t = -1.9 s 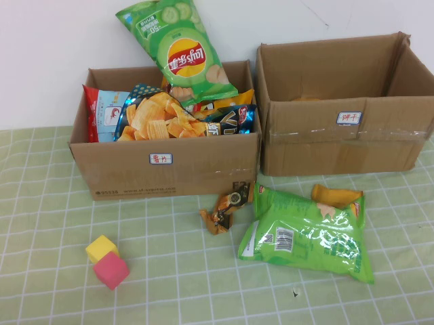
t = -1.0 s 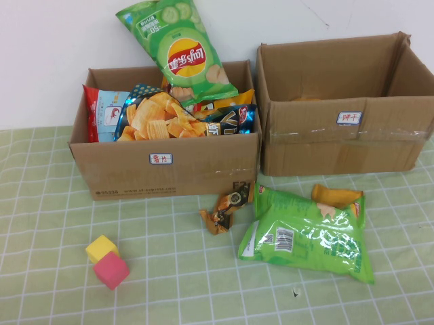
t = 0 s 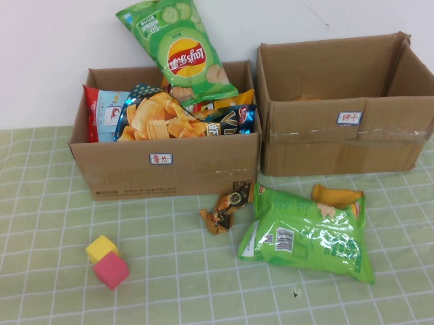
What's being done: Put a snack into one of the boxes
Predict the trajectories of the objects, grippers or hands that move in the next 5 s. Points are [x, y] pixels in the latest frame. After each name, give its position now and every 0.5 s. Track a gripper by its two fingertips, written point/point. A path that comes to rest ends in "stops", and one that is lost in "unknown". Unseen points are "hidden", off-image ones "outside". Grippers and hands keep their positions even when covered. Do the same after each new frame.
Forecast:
green chip bag with barcode: [307, 232] [307, 232] [307, 232] [307, 232] [307, 232] [307, 232] [306, 234] [295, 222] [239, 87] [204, 16] [199, 34]
robot's right gripper: outside outside outside outside [427, 253]/outside [318, 215]/[351, 200] [285, 219]/[307, 198] [284, 215]/[295, 205] [183, 73]/[196, 63] outside [188, 26]/[206, 23]

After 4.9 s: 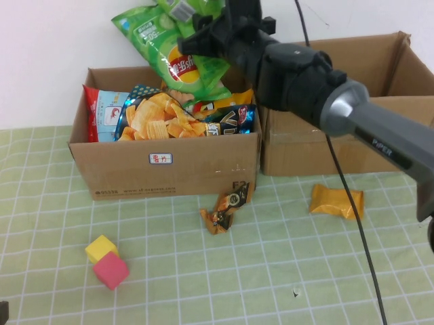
green chip bag with barcode: [199, 32] [200, 41] [200, 49] [202, 56] [206, 58] [210, 59] stops
green Lay's cucumber chip bag: [174, 53] [169, 54] [165, 55] stops
robot's right gripper: [197, 19]/[214, 17] [198, 58]/[219, 52] [185, 45]/[208, 40] [190, 41]/[216, 37] [195, 56]/[222, 50] [198, 26]/[227, 18] [248, 109]/[248, 109] [330, 195]/[330, 195] [254, 313]/[254, 313] [248, 323]/[248, 323] [376, 245]/[376, 245]

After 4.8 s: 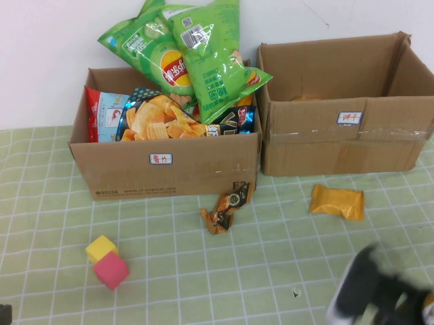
small orange snack packet: [337, 202] [337, 202] [337, 202] [337, 202] [327, 227] [327, 227] [327, 227] [326, 226] [327, 225] [327, 178] [325, 100]
robot's right gripper: outside [367, 202]/[377, 200] [321, 177]/[346, 172] [317, 180]/[338, 171] [302, 194]/[315, 192] [311, 188]/[324, 181] [311, 210]/[324, 202] [303, 221]/[323, 203] [299, 224]/[320, 206] [307, 219]/[323, 206] [297, 98]/[319, 83]

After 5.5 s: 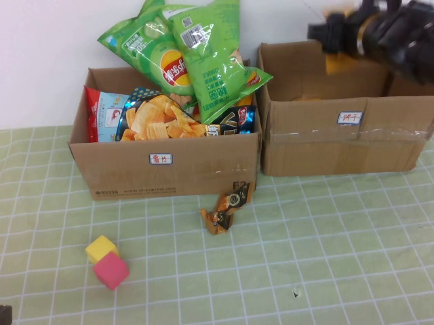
robot's left gripper: [0, 285]/[0, 285] outside outside outside outside stops
robot's right gripper: [314, 23]/[341, 27] [330, 32]/[341, 35] outside outside outside outside outside stops

